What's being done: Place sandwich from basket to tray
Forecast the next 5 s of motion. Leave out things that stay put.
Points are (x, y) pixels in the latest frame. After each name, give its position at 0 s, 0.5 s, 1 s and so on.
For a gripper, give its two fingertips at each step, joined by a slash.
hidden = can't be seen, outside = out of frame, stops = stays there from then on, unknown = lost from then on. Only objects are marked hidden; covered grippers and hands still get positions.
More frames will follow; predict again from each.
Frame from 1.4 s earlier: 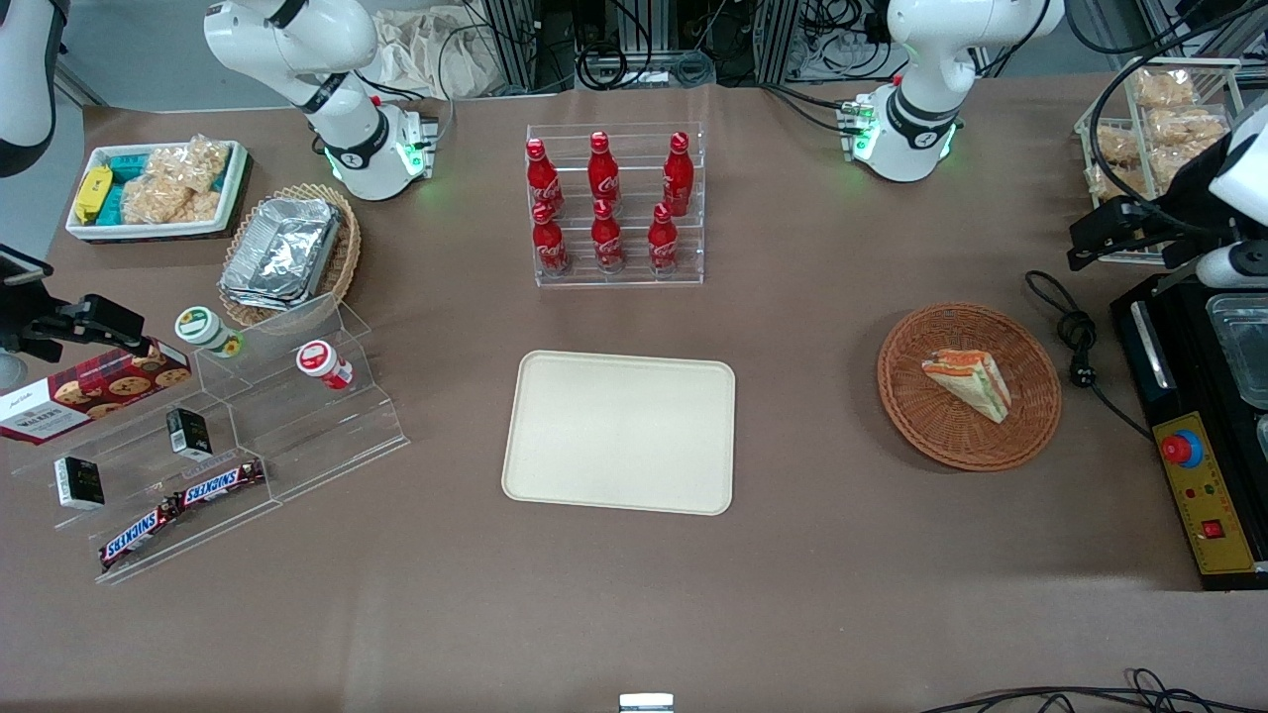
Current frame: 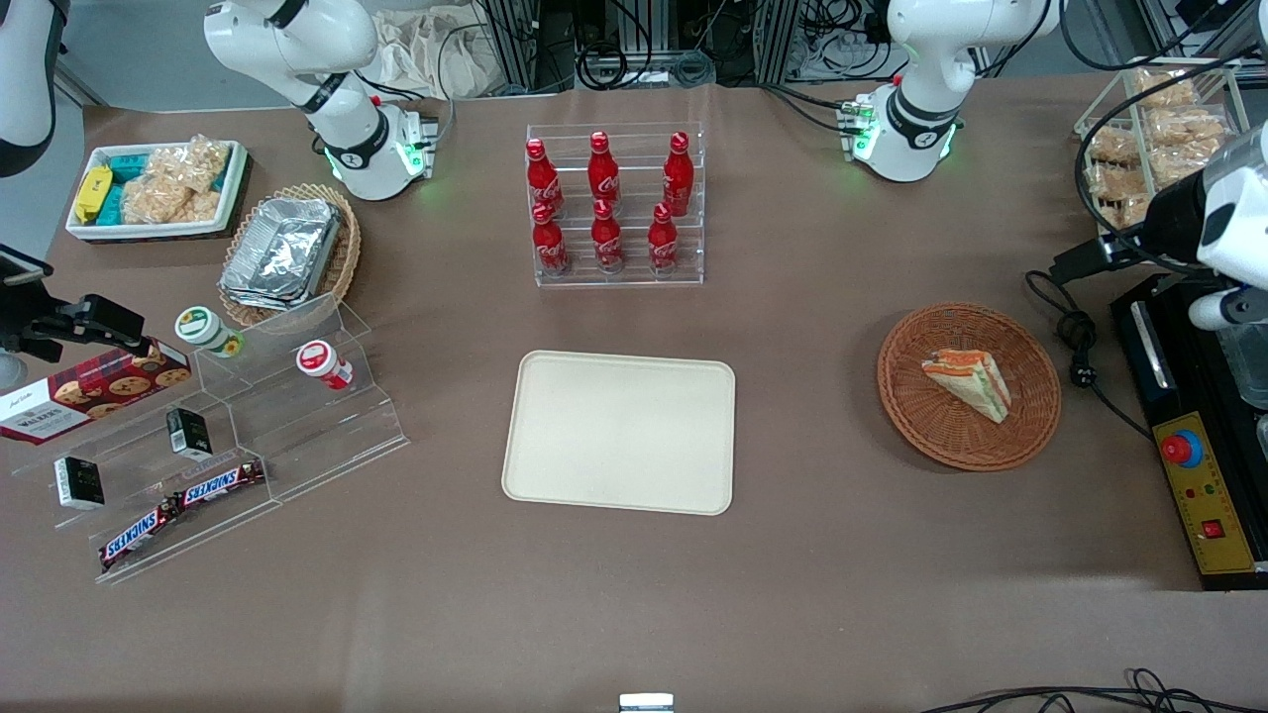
triangular sandwich: (971, 380) (971, 380) (971, 380) (971, 380) (971, 380) (971, 380) (976, 380) (981, 380) (971, 375) (866, 384) (766, 403)
gripper: (1061, 289)/(1133, 267) (1044, 313)/(1107, 286) (1015, 337)/(1070, 307) (986, 365)/(1027, 329) (973, 389)/(1006, 349) (959, 397)/(990, 356) (954, 399)/(983, 361) (965, 390)/(973, 379) (973, 379)/(981, 369) (865, 370)/(874, 364) (742, 382)/(753, 380)

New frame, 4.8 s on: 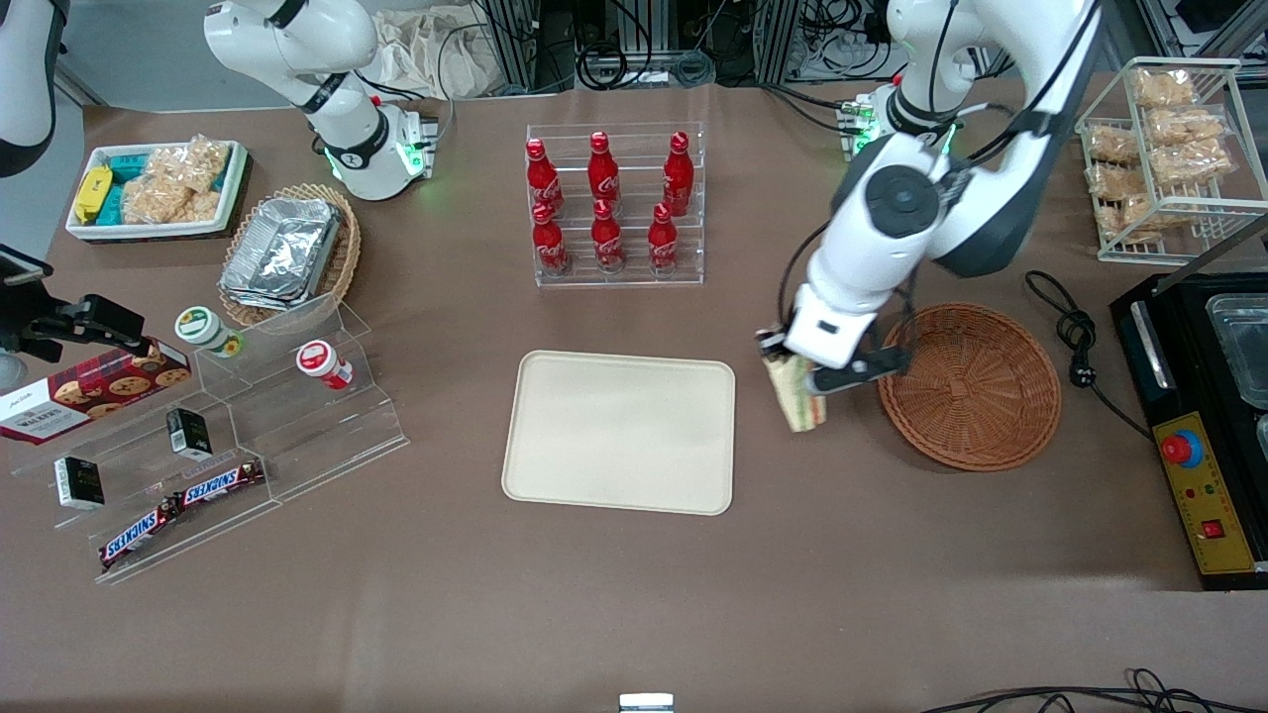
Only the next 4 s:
triangular sandwich: (795, 390) (714, 426) (707, 441) stops
gripper: (782, 371)/(793, 368) (703, 402)/(713, 402) (701, 421)/(711, 421) (695, 423)/(715, 424) (685, 439)/(741, 438) (761, 447)/(823, 430) (865, 415)/(931, 398) (1012, 306)/(1088, 295) (1036, 263)/(1116, 252)

